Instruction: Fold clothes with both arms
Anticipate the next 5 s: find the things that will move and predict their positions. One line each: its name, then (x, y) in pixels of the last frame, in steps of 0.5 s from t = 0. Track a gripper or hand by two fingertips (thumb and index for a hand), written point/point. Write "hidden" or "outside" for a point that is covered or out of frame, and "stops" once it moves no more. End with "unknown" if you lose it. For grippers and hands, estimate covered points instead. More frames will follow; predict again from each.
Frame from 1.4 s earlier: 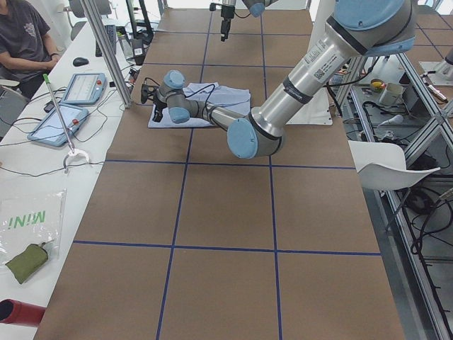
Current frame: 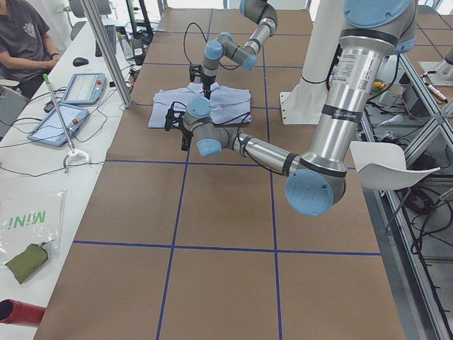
robot's right gripper: (206, 103)/(205, 91) (210, 108)/(208, 96) (210, 108)/(207, 96) (207, 109)/(205, 98) (207, 110)/(205, 102) (207, 109)/(206, 105) (205, 106)/(205, 106) (202, 97)/(202, 96) (204, 85)/(204, 85) (207, 81)/(207, 81) (208, 83)/(207, 76)

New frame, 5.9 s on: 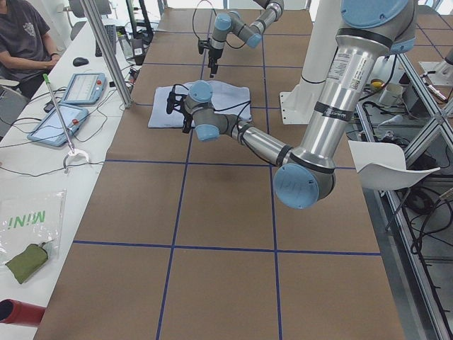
robot's left gripper: (193, 126)/(195, 108) (218, 118)/(216, 101) (234, 116)/(231, 100) (238, 119)/(235, 105) (242, 123)/(238, 109) (245, 123)/(241, 111) (245, 124)/(242, 113) (245, 120)/(245, 119) stops
robot's right gripper: (216, 73)/(214, 65) (221, 66)/(219, 58) (227, 61)/(226, 54) stops

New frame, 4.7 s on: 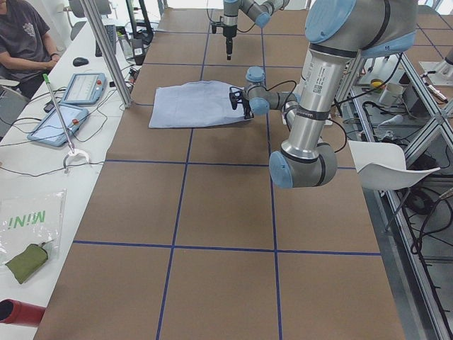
robot's right gripper: (229, 61)/(228, 54) (229, 61)/(229, 55) (231, 64)/(231, 57) (239, 78)/(241, 71) (239, 90)/(245, 83) (238, 92)/(246, 84) (240, 93)/(248, 85) (242, 95)/(250, 87) (243, 96)/(250, 88) (244, 96)/(251, 88) (247, 97)/(254, 89)

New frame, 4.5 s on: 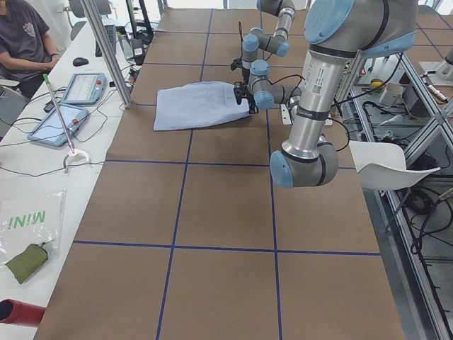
light blue shirt: (203, 105) (203, 105) (204, 105) (204, 105) (204, 105) (211, 103) (219, 102) (229, 101) (237, 101) (235, 101) (233, 102)
robot's left gripper: (251, 114)/(251, 113) (251, 114)/(251, 113) (251, 114)/(251, 113) (251, 114)/(251, 113) (251, 113)/(251, 113) (252, 108)/(252, 108) (260, 99)/(260, 98) (278, 88)/(277, 88) (284, 83)/(284, 82) (279, 81)/(279, 81) (265, 83)/(265, 83)
robot's right gripper: (244, 96)/(251, 88) (247, 97)/(254, 89) (248, 97)/(254, 90) (249, 94)/(250, 92) (247, 92)/(247, 92) (249, 87)/(249, 86) (259, 79)/(259, 78) (268, 70)/(268, 70) (267, 66)/(267, 66) (258, 62)/(258, 62) (246, 65)/(246, 65)

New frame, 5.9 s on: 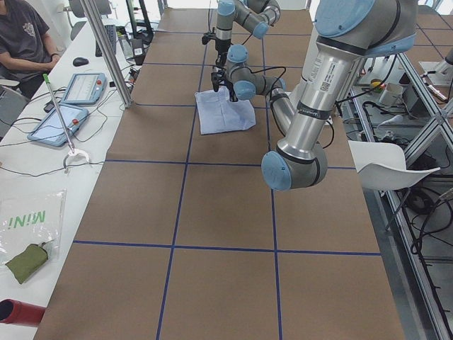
robot's left gripper: (232, 100)/(232, 100) (217, 110)/(217, 110) (211, 117)/(211, 116) (210, 117)/(210, 117) (205, 121)/(204, 117) (204, 126)/(202, 113) (206, 124)/(204, 110) (212, 115)/(211, 112) (212, 117)/(212, 117) (204, 120)/(204, 119) (188, 125)/(188, 125)
robot's right gripper: (221, 75)/(221, 74) (209, 87)/(209, 87) (207, 89)/(207, 89) (206, 90)/(206, 89) (200, 87)/(206, 80) (200, 86)/(205, 79) (200, 86)/(205, 78) (200, 86)/(206, 78) (200, 86)/(205, 78) (199, 85)/(204, 77) (196, 82)/(201, 74)

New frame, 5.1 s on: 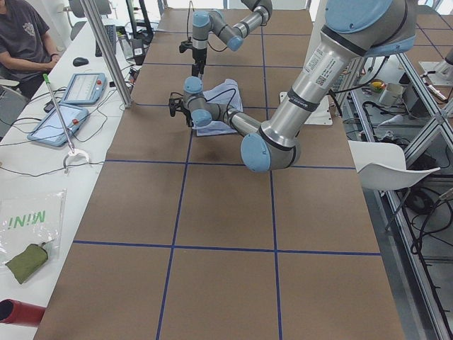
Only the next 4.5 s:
person's left hand: (54, 58)/(56, 62) (54, 58)/(56, 62) (54, 58)/(56, 62) (54, 58)/(56, 62) (54, 58)/(56, 62) (54, 58)/(56, 63) (54, 60)/(56, 64) (53, 63)/(56, 67) (53, 66)/(55, 69) (52, 67)/(55, 70)
person's right hand: (56, 62)/(58, 66) (56, 62)/(58, 66) (56, 62)/(58, 66) (56, 62)/(58, 66) (56, 62)/(58, 66) (55, 63)/(57, 67) (54, 65)/(56, 69) (51, 69)/(52, 73) (47, 73)/(48, 77) (48, 73)/(48, 77)
robot's left gripper: (186, 125)/(186, 125) (172, 125)/(172, 124) (152, 146)/(156, 131) (134, 181)/(145, 163) (143, 200)/(155, 181) (151, 224)/(162, 204) (154, 233)/(164, 212) (162, 238)/(172, 215) (168, 249)/(180, 226) (170, 251)/(182, 228)
robot's right gripper: (195, 81)/(201, 73) (193, 64)/(196, 56) (195, 37)/(196, 28) (204, 16)/(203, 8) (210, 15)/(210, 7) (216, 15)/(216, 7) (218, 11)/(219, 4) (219, 11)/(220, 4) (219, 10)/(221, 3) (225, 9)/(227, 3)

